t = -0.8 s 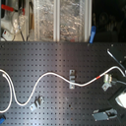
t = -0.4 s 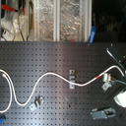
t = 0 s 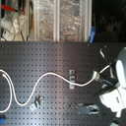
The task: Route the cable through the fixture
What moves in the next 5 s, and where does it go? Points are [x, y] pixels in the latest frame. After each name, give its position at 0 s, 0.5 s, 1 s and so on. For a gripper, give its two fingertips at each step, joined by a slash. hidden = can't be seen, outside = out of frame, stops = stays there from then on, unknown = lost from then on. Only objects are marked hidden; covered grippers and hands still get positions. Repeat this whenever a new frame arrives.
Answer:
white cable with red band: [51, 83] [50, 82] [50, 82] [50, 82] [50, 82] [50, 82] [50, 82] [51, 82] [51, 83] [53, 84] [54, 85]
robot gripper: [111, 79]/[114, 81] [103, 76]/[106, 77] [102, 72]/[105, 72] [103, 71]/[106, 70] [104, 70]/[107, 69] [107, 70]/[109, 69] [109, 70]/[112, 70] [112, 72]/[115, 73] [116, 83]/[118, 84] outside outside

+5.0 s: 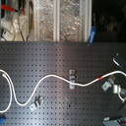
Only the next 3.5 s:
white cable with red band: [54, 85] [53, 85] [52, 84] [51, 84] [51, 84] [51, 84] [50, 84] [49, 84]
robot gripper: outside [120, 84]/[122, 86] [112, 78]/[114, 80] [107, 77]/[108, 79] [106, 78]/[107, 81] [107, 78]/[108, 81] [104, 78]/[105, 81] [99, 80]/[99, 83]

